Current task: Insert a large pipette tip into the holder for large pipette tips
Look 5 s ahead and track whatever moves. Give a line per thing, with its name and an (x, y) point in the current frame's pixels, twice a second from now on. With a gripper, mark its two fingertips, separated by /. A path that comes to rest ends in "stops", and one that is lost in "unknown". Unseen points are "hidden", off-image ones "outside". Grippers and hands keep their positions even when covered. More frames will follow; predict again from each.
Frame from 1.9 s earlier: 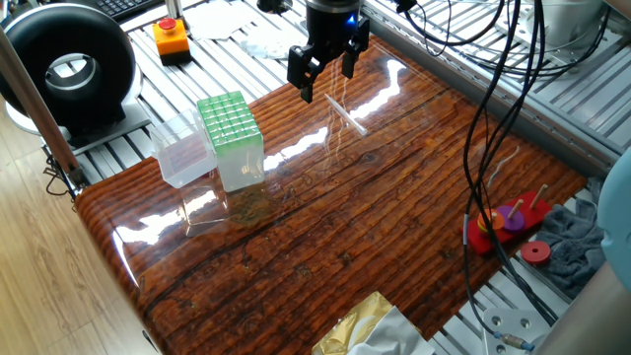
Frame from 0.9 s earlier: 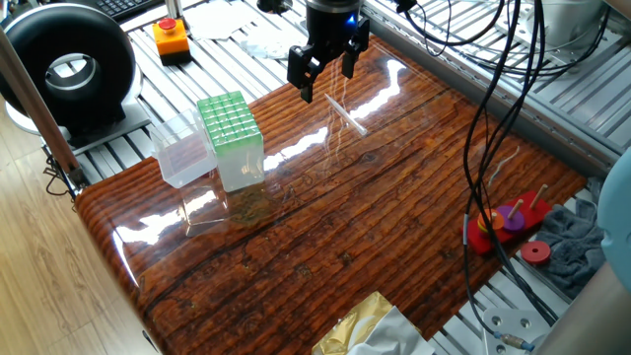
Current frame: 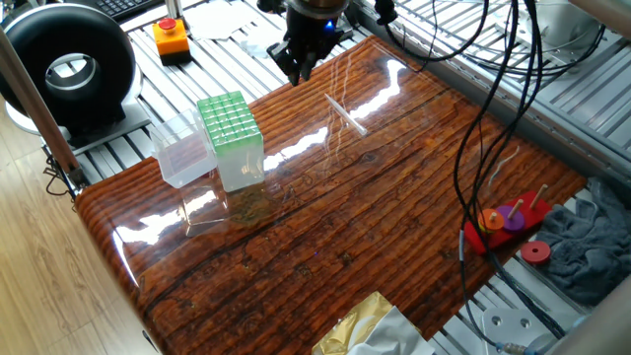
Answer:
gripper: (301, 80)/(302, 80) (300, 75)/(301, 75) (305, 66)/(306, 65) (324, 48)/(325, 48) (343, 39)/(344, 38) (351, 43)/(351, 42) (355, 43)/(356, 43) (360, 44)/(360, 44) (365, 47)/(365, 47) (367, 47)/(368, 46) (362, 45)/(363, 45)

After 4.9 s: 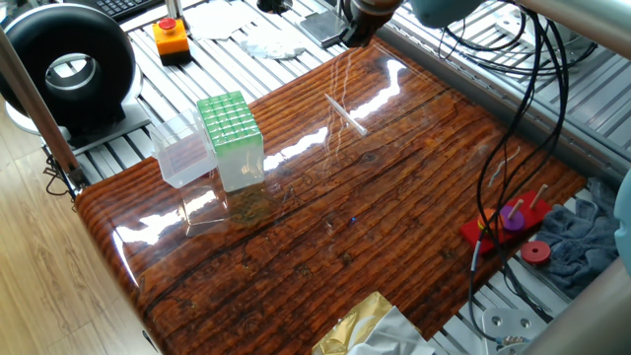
gripper: (364, 44)/(364, 44) (356, 46)/(357, 45) (361, 47)/(362, 46) (364, 53)/(364, 53) (360, 61)/(360, 61) (362, 66)/(363, 66) (365, 71)/(365, 70) (371, 70)/(371, 70) (361, 55)/(361, 55) (366, 51)/(366, 51) (368, 55)/(368, 55)

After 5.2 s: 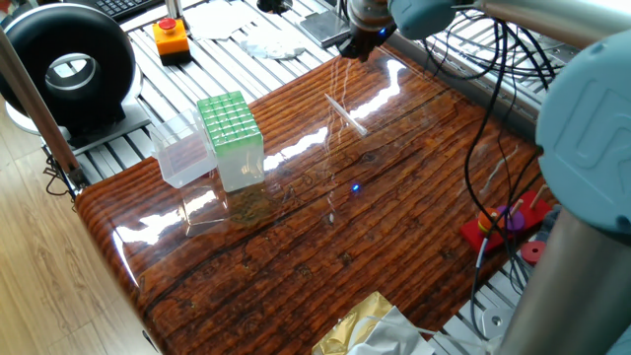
gripper: (364, 59)/(364, 59) (346, 75)/(347, 75) (339, 88)/(339, 87) (340, 96)/(352, 92) (349, 97)/(361, 93) (346, 92)/(353, 89) (342, 94)/(348, 91) (340, 93)/(346, 89) (340, 93)/(345, 90) (342, 99)/(347, 96) (346, 102)/(350, 99)

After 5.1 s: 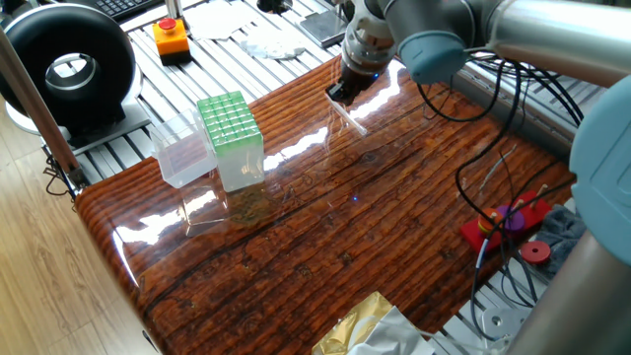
gripper: (347, 102)/(351, 100) (352, 106)/(356, 103) (354, 108)/(359, 105) (357, 112)/(363, 108) (358, 117)/(366, 113) (363, 121)/(371, 116) stops

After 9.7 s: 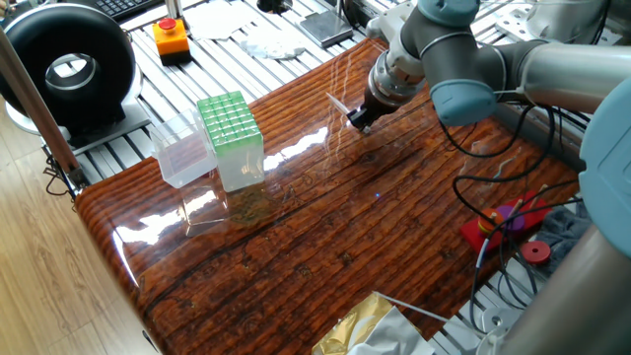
large translucent pipette tip: (350, 114) (352, 111) (354, 102) (353, 94) (348, 89) (348, 95) (352, 99) (355, 99) (363, 92) (367, 90) (369, 89)
gripper: (367, 125)/(368, 124) (368, 123)/(369, 123) (372, 116)/(373, 116) (370, 102)/(371, 102) (365, 94)/(366, 94) (364, 100)/(365, 100) (370, 103)/(371, 102) (372, 103)/(372, 103) (381, 96)/(381, 96) (387, 95)/(388, 95) (387, 93)/(387, 93)

